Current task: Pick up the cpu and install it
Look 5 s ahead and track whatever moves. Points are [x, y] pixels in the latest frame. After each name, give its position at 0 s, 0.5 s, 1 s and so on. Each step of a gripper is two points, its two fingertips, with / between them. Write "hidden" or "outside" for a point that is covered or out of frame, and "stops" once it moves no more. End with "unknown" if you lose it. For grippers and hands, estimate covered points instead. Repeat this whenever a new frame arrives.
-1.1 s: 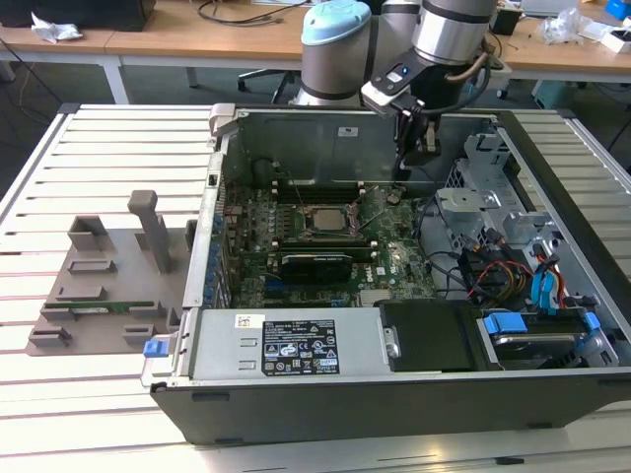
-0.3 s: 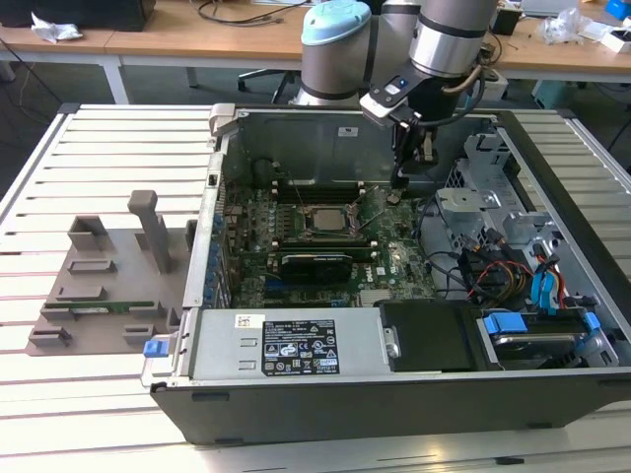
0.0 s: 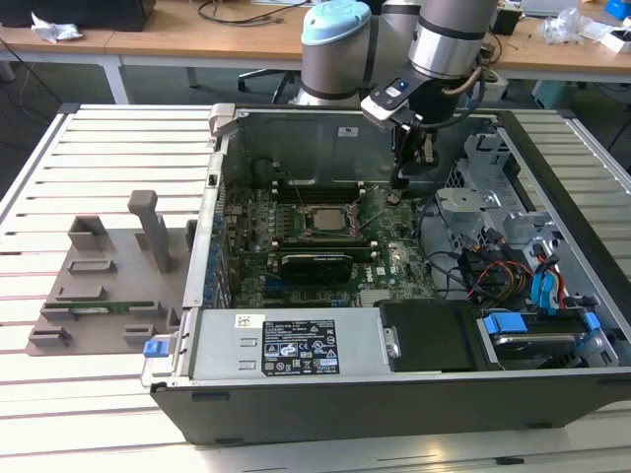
metal CPU socket cover: [369, 207] [369, 207] [369, 207] [369, 207] [368, 206] [367, 206] [365, 205] [362, 204] [361, 203] stops
gripper: [397, 188]/[397, 188] [397, 188]/[397, 188] [396, 188]/[396, 187] [394, 193]/[394, 193] [390, 197]/[390, 196] [385, 198]/[385, 198] [381, 198]/[381, 198] [380, 198]/[379, 198] [378, 199]/[378, 198] [373, 199]/[372, 199] [369, 199]/[369, 199]

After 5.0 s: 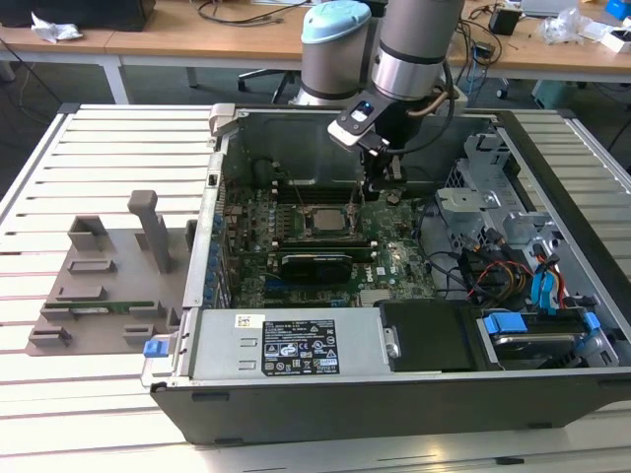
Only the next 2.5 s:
metal CPU socket cover: [356, 203] [353, 203] [349, 205] [343, 209] [336, 213] [329, 218]
gripper: [369, 199]/[369, 199] [365, 199]/[365, 199] [361, 199]/[361, 199] [356, 200]/[356, 199] [353, 200]/[353, 200] [351, 202]/[350, 201]

